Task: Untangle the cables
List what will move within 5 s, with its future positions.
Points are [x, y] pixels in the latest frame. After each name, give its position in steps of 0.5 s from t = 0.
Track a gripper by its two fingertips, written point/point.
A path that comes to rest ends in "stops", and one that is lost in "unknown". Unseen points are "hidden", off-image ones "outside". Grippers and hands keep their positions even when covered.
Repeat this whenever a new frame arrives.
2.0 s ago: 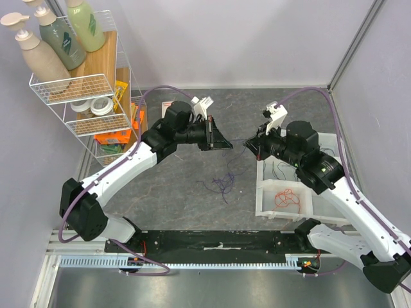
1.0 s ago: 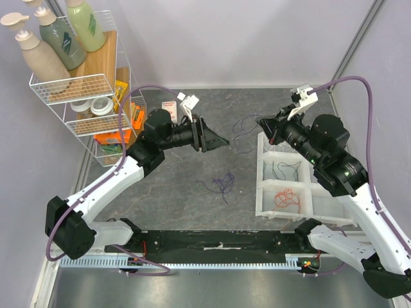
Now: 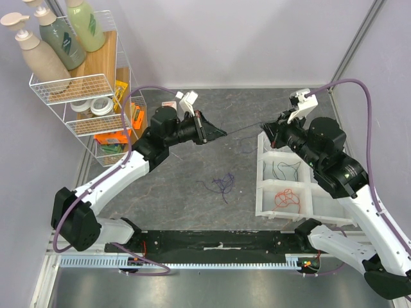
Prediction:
thin purple cable: [249, 135] [274, 146] [304, 158] [316, 167] [325, 171] [329, 175] stops
robot's left gripper: [225, 133]/[225, 133] [222, 143]/[227, 141] [214, 148]/[220, 149] [197, 150]/[204, 153] [198, 155]/[204, 157] [200, 167]/[206, 167] [204, 176]/[210, 174] [199, 178]/[206, 180] [200, 183]/[204, 184] [202, 191]/[202, 191] [202, 191]/[202, 191]
robot's right gripper: [263, 122]/[263, 122] [273, 121]/[273, 121] [328, 138]/[328, 138] [335, 156]/[335, 156] [288, 138]/[302, 138] [227, 164]/[236, 159] [224, 177]/[233, 170] [230, 182]/[242, 173] [226, 193]/[238, 184] [223, 204]/[233, 196] [224, 203]/[229, 198]

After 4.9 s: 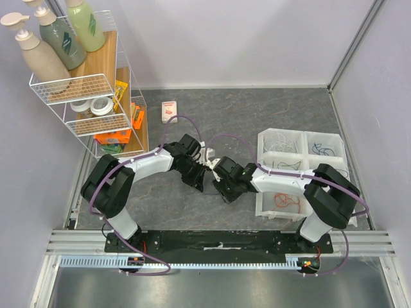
thin purple cable: [221, 187] [221, 188] [221, 188] [217, 169] [204, 130] [204, 129] [212, 130] [202, 136] [202, 144] [195, 154] [203, 162]
robot's left gripper: [202, 191]/[202, 191] [203, 192]/[204, 193] [202, 195]/[203, 196] [196, 181]/[196, 181] [149, 139]/[149, 139] [113, 143]/[113, 143] [72, 158]/[72, 158] [50, 172]/[50, 172] [89, 150]/[89, 150] [186, 162]/[186, 162] [198, 165]/[198, 165]
robot's right gripper: [225, 201]/[229, 198] [228, 205]/[232, 200] [228, 204]/[232, 201] [244, 182]/[244, 182] [313, 123]/[313, 123] [332, 113]/[332, 113] [350, 97]/[350, 97] [356, 93]/[356, 93] [313, 90]/[313, 90] [230, 160]/[230, 160] [229, 166]/[229, 166]

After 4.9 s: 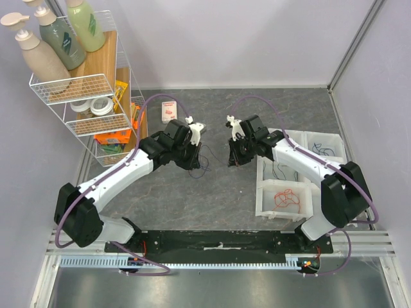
thin purple cable: [204, 162] [198, 158] [198, 159] [198, 159] [198, 159] [206, 158] [238, 135] [305, 153] [325, 166] [324, 173] [323, 175]
robot's left gripper: [199, 166]/[199, 166] [191, 160]/[191, 160] [183, 155]/[194, 158] [167, 154]/[180, 158] [166, 155]/[179, 160] [166, 157]/[178, 161] stops
robot's right gripper: [229, 165]/[229, 165] [217, 163]/[217, 163] [207, 157]/[217, 155] [195, 147]/[209, 145] [184, 156]/[200, 150] [208, 148]/[208, 148] [222, 121]/[222, 121] [326, 120]/[326, 120] [337, 150]/[337, 150] [331, 173]/[331, 173] [324, 175]/[324, 175]

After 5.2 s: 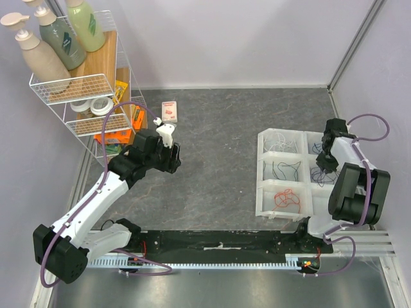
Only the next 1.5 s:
robot's right gripper: [325, 171]/[328, 173] [329, 153]/[343, 162] [264, 122]/[283, 124] unknown

